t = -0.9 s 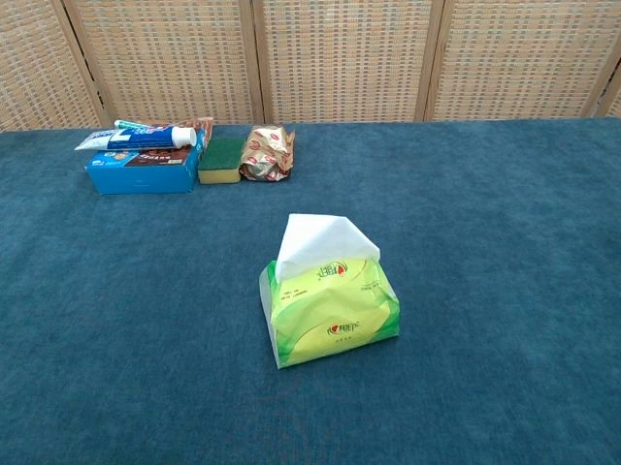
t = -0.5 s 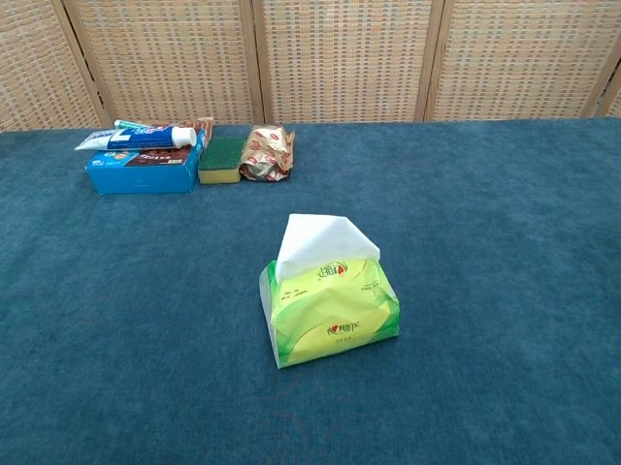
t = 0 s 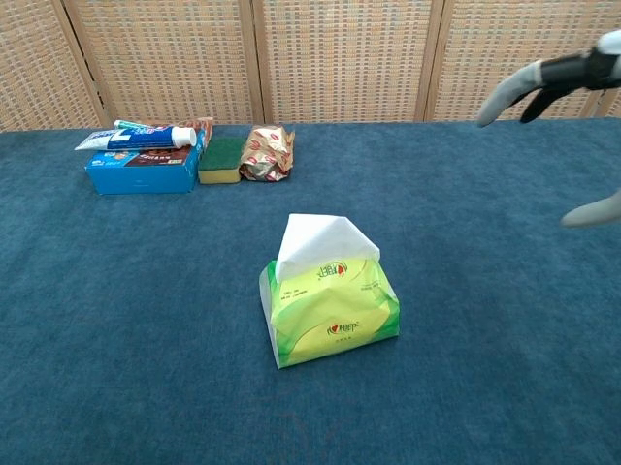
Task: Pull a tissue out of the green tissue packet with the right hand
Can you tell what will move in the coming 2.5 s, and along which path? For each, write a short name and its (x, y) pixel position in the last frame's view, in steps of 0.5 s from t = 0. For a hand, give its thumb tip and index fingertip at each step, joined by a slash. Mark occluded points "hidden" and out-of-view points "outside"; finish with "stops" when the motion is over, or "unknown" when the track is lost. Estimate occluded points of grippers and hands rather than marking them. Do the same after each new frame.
white tissue: (325, 250) (325, 250) (326, 253) (321, 222) (382, 61) (447, 148)
right robot hand: (564, 222)/(480, 124) (431, 264)/(369, 192) (363, 244)/(366, 237) (346, 188)/(353, 180) outside (472, 103)/(475, 97)

